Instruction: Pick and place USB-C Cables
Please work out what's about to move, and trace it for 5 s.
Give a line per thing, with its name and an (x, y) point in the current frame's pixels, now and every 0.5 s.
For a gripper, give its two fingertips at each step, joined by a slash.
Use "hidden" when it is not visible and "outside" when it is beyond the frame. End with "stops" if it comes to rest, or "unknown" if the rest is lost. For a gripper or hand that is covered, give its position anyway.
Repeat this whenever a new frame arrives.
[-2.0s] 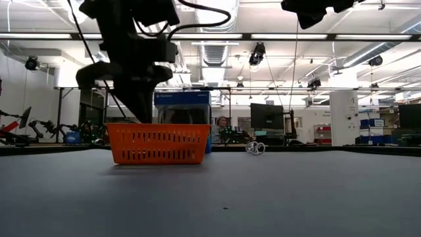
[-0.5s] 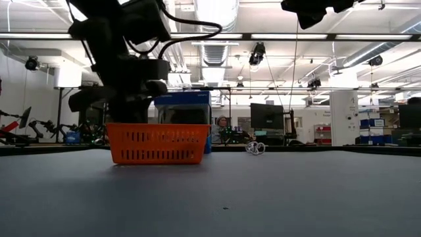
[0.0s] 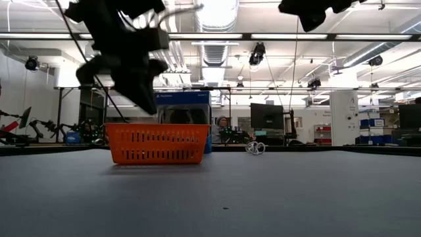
orange plastic basket: (157, 144) (157, 144) (157, 144) (157, 144) (157, 144) (157, 144) (157, 144) (157, 144) (159, 143) (165, 143) (168, 143)
robot's left gripper: (155, 110)/(155, 110) (175, 38)/(175, 38) (160, 17)/(160, 17) (145, 13)/(145, 13) stops
robot's right gripper: (279, 5)/(278, 7) (234, 21)/(234, 23) (190, 43)/(191, 44) (155, 66)/(156, 67) (132, 108)/(134, 108) (138, 123)/(138, 123) (140, 128)/(140, 128) (142, 143)/(142, 143) (141, 133)/(141, 133) (146, 124)/(146, 124) (147, 127)/(147, 127)

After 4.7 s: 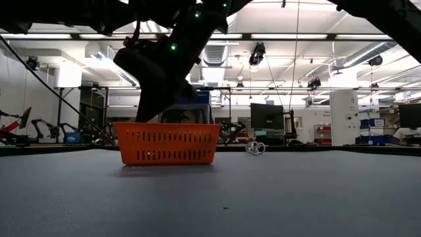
white coiled cable: (255, 148) (255, 148) (255, 148) (255, 148) (255, 148) (255, 148) (255, 148) (254, 148) (249, 127) (236, 95) (209, 76)
robot's left gripper: (144, 11)/(144, 11) (143, 11)/(143, 11) (143, 11)/(143, 11) (144, 11)/(144, 11) (144, 7)/(144, 7) outside stops
robot's right gripper: (145, 122)/(145, 122) (146, 131)/(148, 131) (144, 116)/(149, 117) (209, 98)/(210, 98) (244, 116)/(249, 115) (246, 133)/(257, 132) (251, 146)/(260, 145) (253, 145)/(254, 145) (248, 123)/(249, 123) (235, 91)/(236, 92) (208, 73)/(209, 73)

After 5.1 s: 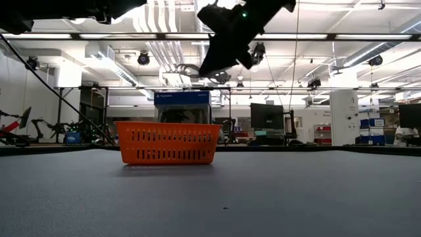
white coiled cable: (203, 73) (193, 84) (183, 95) (174, 105) (174, 106) (175, 112) (174, 132) stops
robot's left gripper: outside outside outside outside outside outside (146, 5)/(146, 5) (153, 70)/(153, 70) (155, 109)/(155, 109) (156, 90)/(156, 90) (156, 86)/(156, 86)
robot's right gripper: (202, 73)/(203, 73) (180, 90)/(180, 90) (168, 100)/(169, 100) (172, 106)/(173, 106) (172, 106)/(173, 106) (173, 106)/(175, 107) (178, 99)/(182, 100) (210, 78)/(210, 79) (236, 71)/(236, 71) (323, 96)/(324, 97) outside

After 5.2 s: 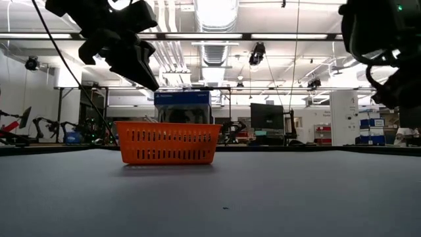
red coiled cable: hidden hidden hidden hidden hidden (311, 94) (256, 32) (231, 12) (224, 13) (219, 21) (212, 37)
robot's left gripper: (156, 86)/(156, 86) (156, 87)/(156, 87) (156, 87)/(156, 87) (156, 87)/(156, 87) (160, 84)/(160, 84) (189, 27)/(189, 27) outside outside (212, 10)/outside (231, 21)/(231, 5) (230, 19)/(230, 17)
robot's right gripper: outside outside outside outside outside (300, 94)/(300, 94) (241, 9)/(241, 10) outside outside (222, 4)/(222, 4) (222, 3)/(221, 9)

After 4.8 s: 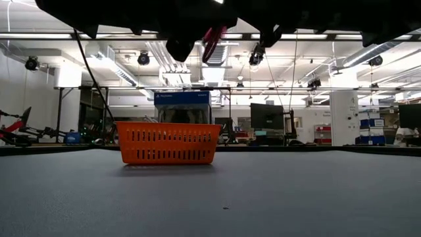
red coiled cable: (215, 32) (202, 48) (168, 69) (157, 68) (166, 98) (173, 109) (173, 109) (173, 110) (174, 115) (175, 121) (174, 124)
robot's left gripper: (230, 18)/(230, 15) (220, 36)/(220, 35) (164, 81)/(164, 81) (156, 77)/(156, 77) (165, 108)/(165, 108) (170, 117)/(170, 117) (170, 117)/(170, 117) (170, 117)/(170, 117) (169, 117)/(167, 117) (176, 89)/(175, 88) (191, 115)/(191, 115)
robot's right gripper: (222, 3)/(221, 6) (230, 0)/(229, 10) outside outside outside outside outside outside outside outside outside

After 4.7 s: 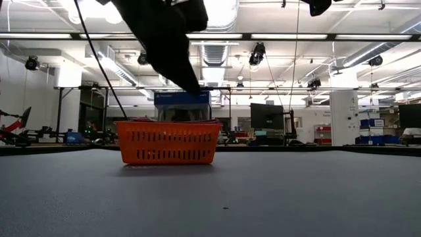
red coiled cable: (175, 123) (173, 124) (171, 125) (170, 125) (170, 125) (170, 126) (170, 125) (169, 125) stops
robot's left gripper: (197, 93)/(197, 92) (185, 123)/(185, 123) (180, 122)/(180, 122) (166, 83)/(166, 83) (145, 102)/(145, 102) (142, 125)/(142, 125) (141, 128)/(141, 128) (144, 122)/(144, 122) (183, 83)/(183, 83) (206, 114)/(206, 114) (196, 132)/(196, 132)
robot's right gripper: outside outside outside (276, 0)/(274, 5) (223, 60)/(223, 60) (200, 107)/(200, 107) (194, 131)/(194, 131) (194, 123)/(194, 123) (220, 86)/(220, 86) (243, 82)/(243, 82) (249, 90)/(249, 90)

